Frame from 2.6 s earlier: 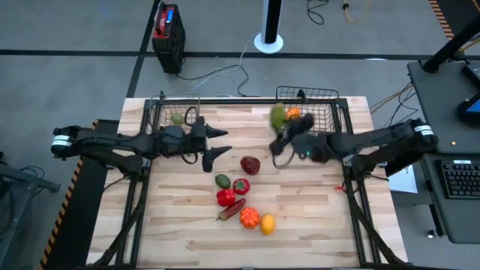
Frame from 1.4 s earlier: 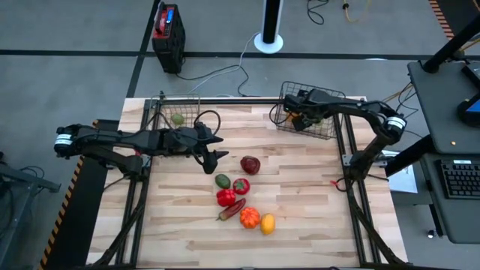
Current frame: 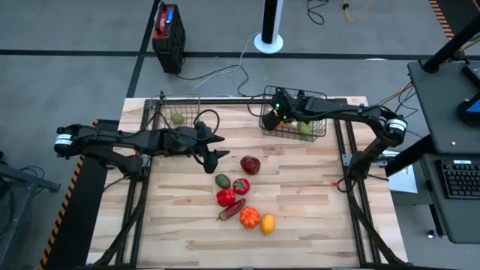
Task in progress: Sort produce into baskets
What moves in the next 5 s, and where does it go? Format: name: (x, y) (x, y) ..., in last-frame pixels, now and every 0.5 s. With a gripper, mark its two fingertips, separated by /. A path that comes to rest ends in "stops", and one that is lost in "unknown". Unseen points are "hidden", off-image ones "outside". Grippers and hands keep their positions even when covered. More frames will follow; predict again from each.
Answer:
robot's left gripper: (225, 140)/(229, 151) (230, 134)/(234, 146) (235, 134)/(240, 146) (242, 135)/(245, 141) (245, 137)/(246, 139) (245, 137)/(245, 139) (236, 152)/(237, 154) (223, 172)/(223, 174) (213, 197)/(213, 199) (214, 194)/(215, 206) (221, 191)/(223, 206)
robot's right gripper: (271, 117)/(279, 112) (253, 120)/(258, 116) (260, 123)/(260, 123) (302, 138)/(302, 138) (315, 141)/(315, 141) (321, 135)/(321, 135) (305, 148)/(305, 148) (279, 161)/(279, 161) (275, 164)/(275, 164) stops

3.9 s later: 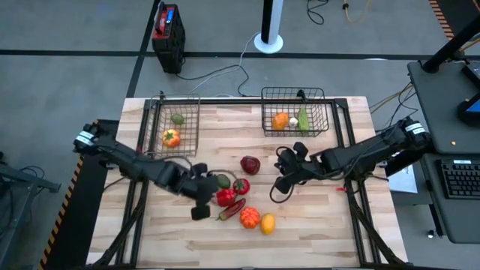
red bell pepper: (226, 197) (226, 197) (226, 197) (226, 197) (227, 198) (227, 198) (227, 197) (235, 184) (238, 171) (242, 170) (247, 170)
robot's left gripper: (214, 193)/(214, 196) (212, 192)/(213, 203) (218, 190)/(220, 205) (224, 189)/(227, 203) (226, 190)/(229, 204) (226, 190)/(229, 203) (227, 191)/(229, 201) (230, 178)/(231, 190) (232, 164)/(235, 176) (240, 162)/(243, 174) (242, 164)/(244, 176)
robot's right gripper: (275, 165)/(275, 165) (277, 165)/(277, 165) (277, 165)/(277, 165) (276, 164)/(276, 164) (277, 164)/(277, 164) (276, 163)/(276, 163) (276, 163)/(276, 163) (262, 164)/(262, 164) (257, 171)/(258, 165) (254, 183)/(256, 162) (252, 177)/(255, 157)

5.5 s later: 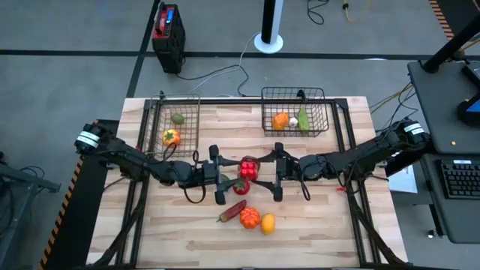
red bell pepper: (248, 170) (248, 169) (250, 166) (273, 128) (287, 106) (278, 109) (276, 108) (273, 107) stops
robot's left gripper: (243, 165)/(245, 178) (242, 162)/(245, 176) (240, 161)/(244, 179) (224, 150)/(232, 165) (224, 150)/(232, 165) (224, 150)/(232, 165) (224, 150)/(232, 165) (224, 150)/(232, 165) (224, 150)/(232, 165) (225, 155)/(232, 170) (228, 166)/(230, 183)
robot's right gripper: (252, 178)/(253, 160) (252, 175)/(253, 162) (254, 171)/(256, 159) (275, 135)/(282, 126) (284, 112)/(294, 107) (276, 114)/(285, 110) (271, 111)/(279, 107) (270, 112)/(280, 107) (269, 111)/(281, 106) (271, 117)/(282, 108) (271, 141)/(279, 129)

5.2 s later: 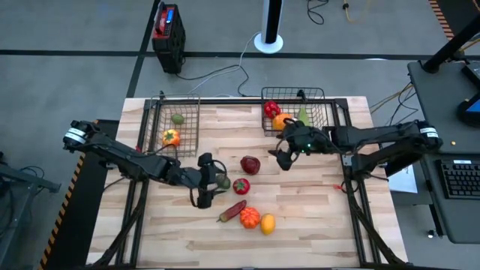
robot's left gripper: (226, 174)/(226, 191) (219, 180)/(216, 195) (222, 175)/(219, 189) (223, 178)/(221, 188) (219, 176)/(218, 185) (199, 139)/(203, 148) (176, 121)/(182, 127) (178, 127)/(183, 133) (176, 125)/(182, 133) (176, 126)/(184, 135) (191, 138)/(197, 147)
robot's right gripper: (269, 150)/(276, 137) (268, 152)/(275, 139) (268, 153)/(276, 140) (269, 153)/(276, 141) (269, 153)/(276, 141) (267, 155)/(275, 142) (264, 157)/(272, 145) (264, 157)/(271, 145) (264, 158)/(272, 145) (264, 158)/(271, 145) (263, 162)/(269, 149)

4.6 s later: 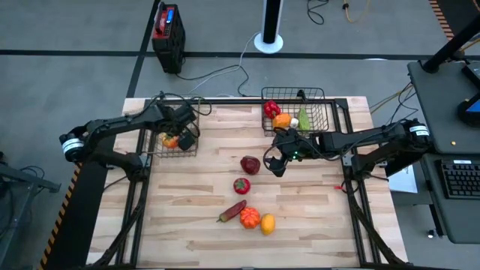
robot's left gripper: (177, 128)/(184, 136) (197, 142)/(202, 152) (217, 169)/(218, 182) (226, 174)/(226, 186) (228, 177)/(229, 189) (222, 174)/(223, 186) (212, 165)/(215, 179) (212, 169)/(214, 182) (216, 171)/(218, 185) (221, 176)/(221, 190) (226, 175)/(227, 193)
robot's right gripper: (264, 159)/(271, 146) (263, 166)/(269, 152) (263, 191)/(265, 173) (257, 196)/(258, 178) (248, 199)/(248, 181) (244, 193)/(245, 176) (242, 195)/(243, 178) (240, 193)/(242, 177) (240, 191)/(241, 178) (239, 193)/(239, 176) (237, 191)/(237, 174)

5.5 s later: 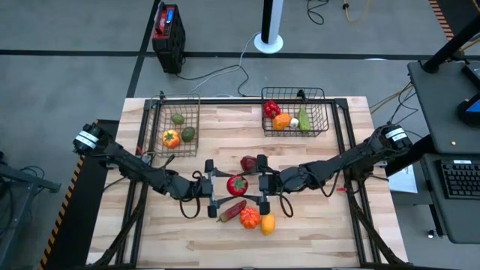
red tomato: (237, 185) (236, 182) (220, 157) (200, 128) (185, 114) (187, 113) stops
robot's left gripper: (237, 176)/(238, 195) (235, 177)/(237, 192) (224, 160)/(229, 174) (184, 118)/(193, 128) (180, 112)/(188, 121) (177, 112)/(185, 121) (179, 111)/(187, 120) (180, 110)/(189, 119) (179, 108)/(188, 118) (193, 118)/(201, 131) (207, 140)/(212, 155)
robot's right gripper: (237, 192)/(237, 174) (237, 193)/(237, 172) (247, 174)/(252, 154) (248, 174)/(253, 154) (249, 173)/(254, 154) (249, 173)/(254, 154) (249, 174)/(254, 154) (249, 174)/(254, 154) (250, 174)/(255, 155) stops

